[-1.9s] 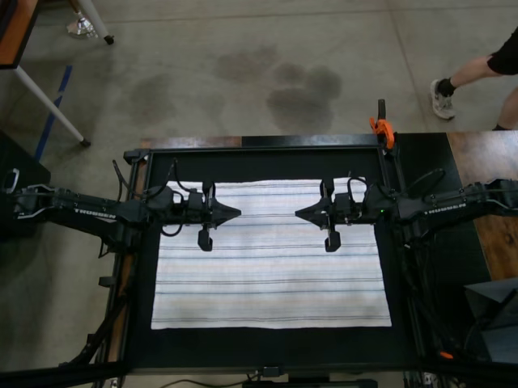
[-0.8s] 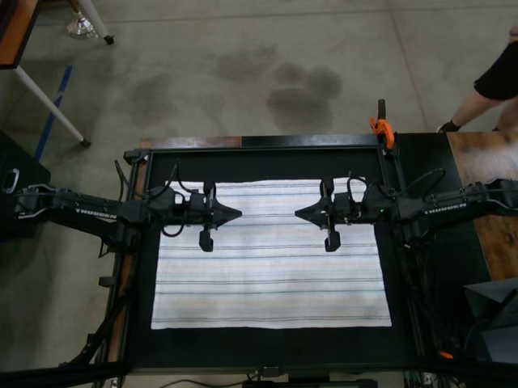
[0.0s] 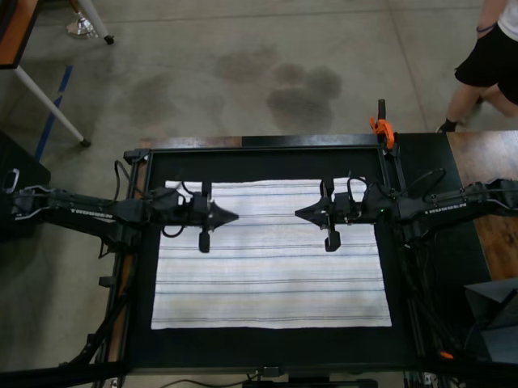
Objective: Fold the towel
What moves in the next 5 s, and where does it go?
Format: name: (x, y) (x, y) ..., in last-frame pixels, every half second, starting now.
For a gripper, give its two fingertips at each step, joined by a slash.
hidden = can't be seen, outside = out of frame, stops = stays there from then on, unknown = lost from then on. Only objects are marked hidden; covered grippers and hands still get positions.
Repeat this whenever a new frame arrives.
left gripper: (239, 216)/(239, 218) (207, 200)/(207, 203) (183, 196)/(184, 199) (169, 189)/(172, 195) (166, 183)/(174, 194) (167, 181)/(175, 193) (169, 183)/(175, 190) (172, 185)/(175, 188) (180, 182)/(182, 184) (181, 179)/(184, 181) (212, 183)/(214, 185)

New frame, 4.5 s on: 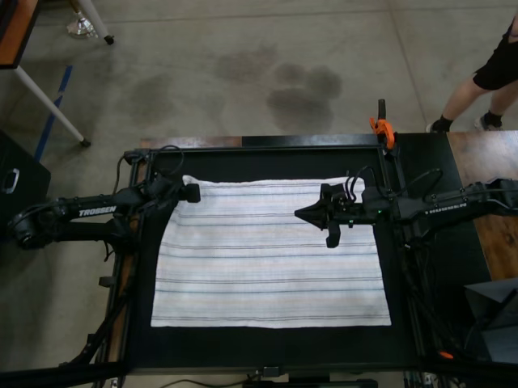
white striped towel: (270, 254) (278, 255) (285, 256) (295, 256) (299, 256) stops
left gripper: (181, 179)/(184, 181) (212, 183)/(214, 185) (243, 187)/(245, 190) (278, 195)/(279, 197) (294, 199)/(295, 202) (304, 204)/(302, 211) (295, 205)/(291, 215) (272, 203)/(267, 214) (259, 205)/(255, 216) (247, 208)/(243, 218) (247, 208)/(243, 218)
right gripper: (294, 212)/(294, 214) (294, 214)/(294, 217) (294, 216)/(294, 219) (295, 224)/(295, 226) (299, 231)/(299, 234) (301, 234)/(301, 237) (302, 233)/(302, 236) (307, 229)/(307, 233) (315, 222)/(316, 230) (323, 215)/(325, 226) (322, 213)/(325, 224)

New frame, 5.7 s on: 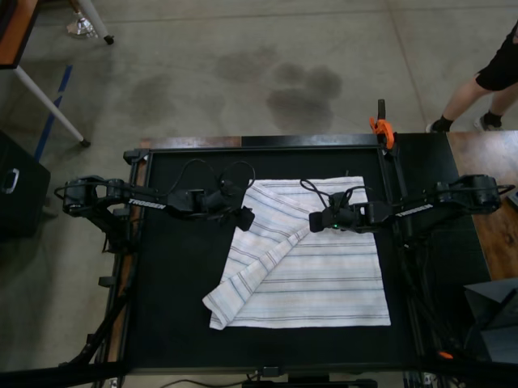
white striped towel: (302, 256) (302, 256) (310, 253) (315, 251) (318, 250) stops
left gripper: (247, 208)/(243, 218) (247, 208)/(243, 218) (247, 208)/(243, 218) (247, 208)/(243, 218) (247, 208)/(243, 218) (247, 208)/(243, 218) (247, 208)/(243, 218) (248, 213)/(243, 224) (250, 232)/(246, 242) (254, 257)/(249, 268) (258, 260)/(253, 274)
right gripper: (323, 216)/(324, 218) (321, 209)/(321, 212) (342, 193)/(342, 196) (352, 188)/(352, 191) (356, 186)/(356, 189) (359, 185)/(359, 188) (359, 184)/(358, 189) (350, 189)/(349, 199) (335, 203)/(337, 213) (326, 214)/(329, 224) (324, 216)/(327, 225)

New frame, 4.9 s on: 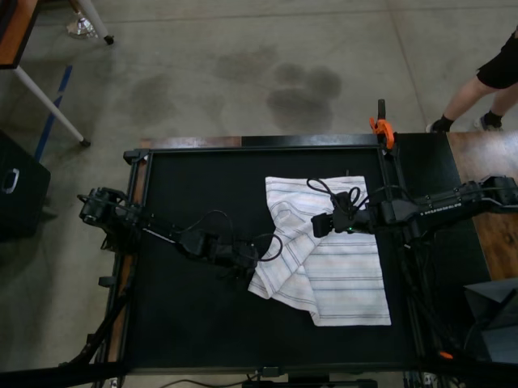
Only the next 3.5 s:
left gripper: (258, 259)/(253, 274) (258, 260)/(253, 275) (258, 262)/(253, 276) (265, 264)/(260, 274) (281, 272)/(279, 275) (293, 276)/(290, 282) (296, 274)/(290, 290) (302, 274)/(297, 300)
right gripper: (325, 216)/(327, 226) (324, 215)/(326, 225) (324, 215)/(326, 225) (323, 215)/(325, 224) (323, 214)/(325, 224) (323, 214)/(325, 224) (323, 214)/(325, 224) (322, 228)/(325, 237)

